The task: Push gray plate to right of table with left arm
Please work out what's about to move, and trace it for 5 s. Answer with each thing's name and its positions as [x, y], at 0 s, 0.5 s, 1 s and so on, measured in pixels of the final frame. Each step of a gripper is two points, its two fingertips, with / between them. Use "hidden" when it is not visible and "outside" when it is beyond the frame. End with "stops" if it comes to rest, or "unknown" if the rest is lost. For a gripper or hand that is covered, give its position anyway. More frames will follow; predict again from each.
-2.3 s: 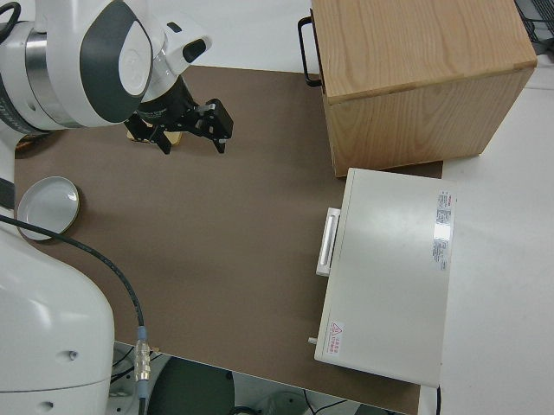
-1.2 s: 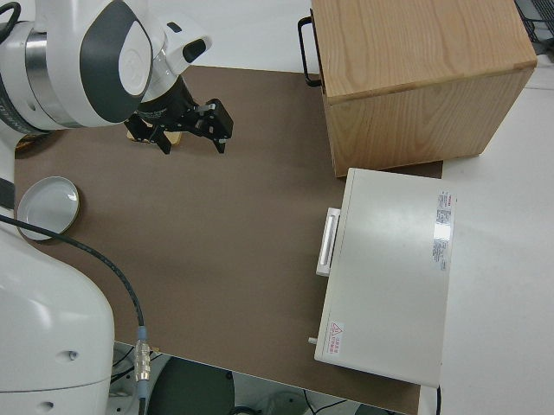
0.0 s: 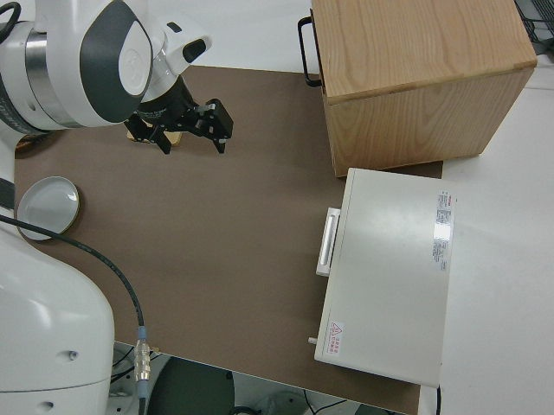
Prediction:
gray plate: [48, 208] [48, 208] [48, 208] [48, 208] [48, 208] [48, 208] [48, 209] [49, 209] [55, 211] [70, 216] [85, 221]
left gripper: outside outside outside outside outside [30, 211]/[15, 222] [33, 211]/[21, 220] [29, 211]/[22, 216] [32, 212]/[29, 215] [46, 218]/[43, 221] [60, 224]/[58, 227]

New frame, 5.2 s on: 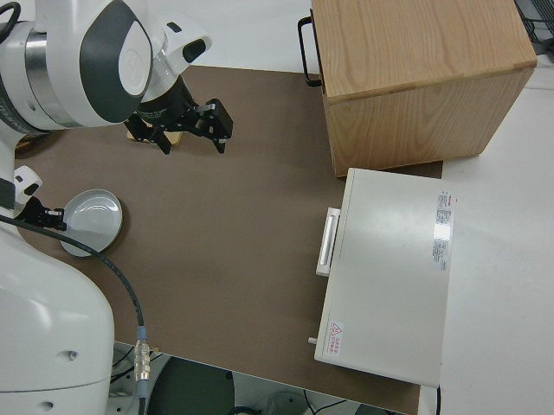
gray plate: [91, 223] [111, 226] [131, 229] [150, 231] [168, 234] [184, 236] [198, 239] [212, 242] [219, 242] stops
left gripper: [66, 227]/[63, 229] [86, 231]/[83, 234] [106, 236]/[103, 239] [123, 241]/[121, 243] [141, 245]/[138, 248] [156, 249]/[153, 251] [171, 253]/[168, 255] [185, 257]/[183, 258] [195, 255]/[187, 261] [201, 251]/[185, 260] [200, 241]/[173, 255]

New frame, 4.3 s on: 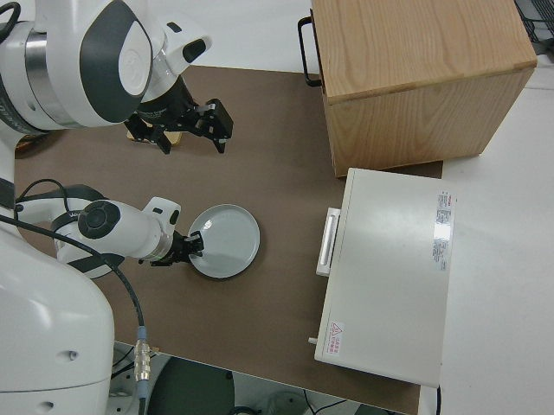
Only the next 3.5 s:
left gripper: [202, 254]/[190, 262] [201, 244]/[177, 257] [193, 232]/[159, 248] [144, 200]/[107, 212] [95, 168]/[55, 176] outside outside outside

